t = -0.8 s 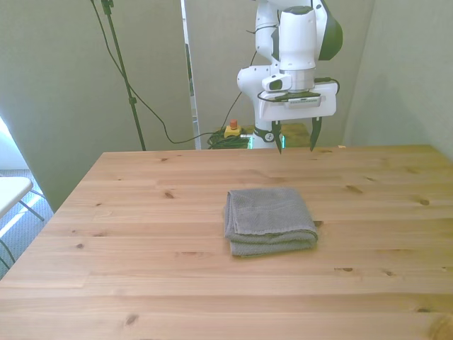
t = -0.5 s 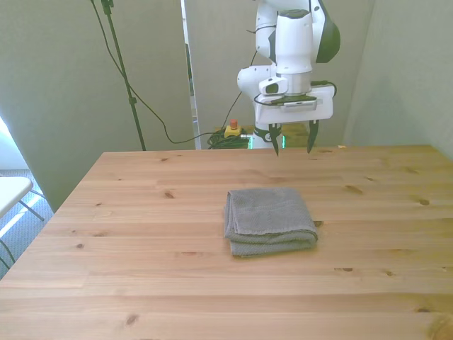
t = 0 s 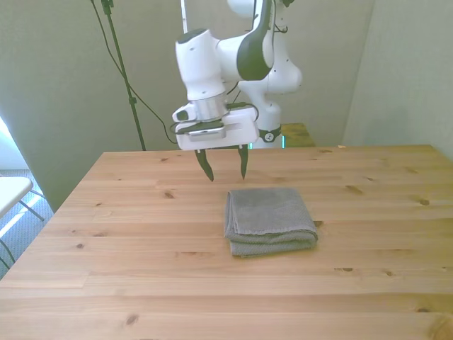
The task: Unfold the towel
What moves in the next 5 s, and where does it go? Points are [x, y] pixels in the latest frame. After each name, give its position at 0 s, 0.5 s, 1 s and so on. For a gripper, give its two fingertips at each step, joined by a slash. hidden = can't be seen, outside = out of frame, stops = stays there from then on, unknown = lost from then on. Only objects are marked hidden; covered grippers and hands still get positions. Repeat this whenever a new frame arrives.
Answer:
gray towel: [270, 221] [270, 221] [270, 221] [270, 221] [270, 221] [270, 221] [270, 220] [274, 217] [282, 216] [290, 216] [294, 215]
gripper: [213, 178]/[241, 176] [214, 198]/[241, 190] [225, 196]/[251, 184] [228, 199]/[254, 185] [228, 198]/[252, 184] [233, 195]/[245, 188] [238, 189]/[239, 188] [269, 168]/[269, 168] [316, 156]/[316, 156] [321, 163]/[321, 163] [334, 161]/[334, 161]

